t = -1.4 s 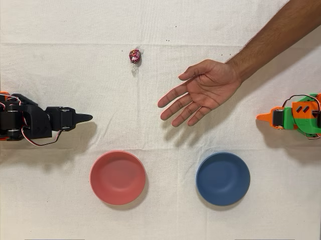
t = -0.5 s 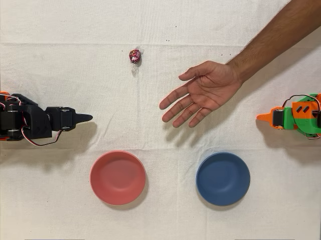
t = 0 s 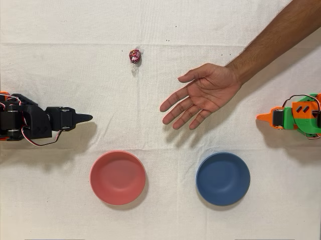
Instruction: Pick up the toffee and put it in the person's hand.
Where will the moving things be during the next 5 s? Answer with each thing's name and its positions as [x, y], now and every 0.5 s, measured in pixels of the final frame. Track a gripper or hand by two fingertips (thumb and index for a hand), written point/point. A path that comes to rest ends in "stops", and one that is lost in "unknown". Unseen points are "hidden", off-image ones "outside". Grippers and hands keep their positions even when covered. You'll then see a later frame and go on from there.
person's hand: [179, 79]/[161, 109] [180, 79]/[161, 109] [180, 79]/[162, 109] [181, 81]/[163, 111] [184, 86]/[165, 114] [183, 86]/[164, 114] stops
gripper: [89, 117]/[89, 117] [91, 117]/[91, 117] [95, 118]/[95, 118] [113, 114]/[113, 114] [117, 89]/[118, 89] [126, 80]/[136, 77] [127, 67]/[142, 62] [129, 60]/[144, 55] [131, 58]/[145, 52] [131, 58]/[146, 53] [130, 60]/[144, 55]

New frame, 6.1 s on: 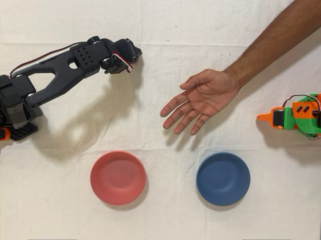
pink wrapped toffee: [133, 56] [139, 61] [145, 65] [152, 71] [169, 87] [185, 96] [189, 101] [194, 103] hidden hidden hidden
person's hand: [181, 87]/[161, 115] [180, 87]/[161, 115] [179, 87]/[160, 114] [179, 86]/[160, 114] [179, 85]/[158, 113] [175, 83]/[155, 111] [174, 82]/[156, 111] [175, 85]/[163, 111] outside outside outside
gripper: [131, 58]/[139, 55] [131, 57]/[138, 55] [138, 57]/[144, 55] [153, 69]/[159, 67] [170, 87]/[176, 85] [186, 93]/[192, 91] [192, 99]/[198, 97] [192, 100]/[199, 98] [185, 101]/[194, 99] [156, 117]/[157, 117] [124, 122]/[124, 122]

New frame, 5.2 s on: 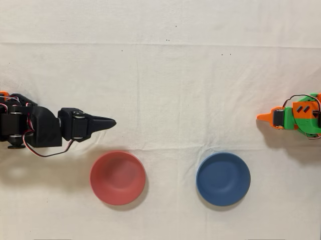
gripper: [118, 122]/[118, 122] [104, 120]/[104, 120] [96, 119]/[96, 119] [93, 119]/[93, 119] stops

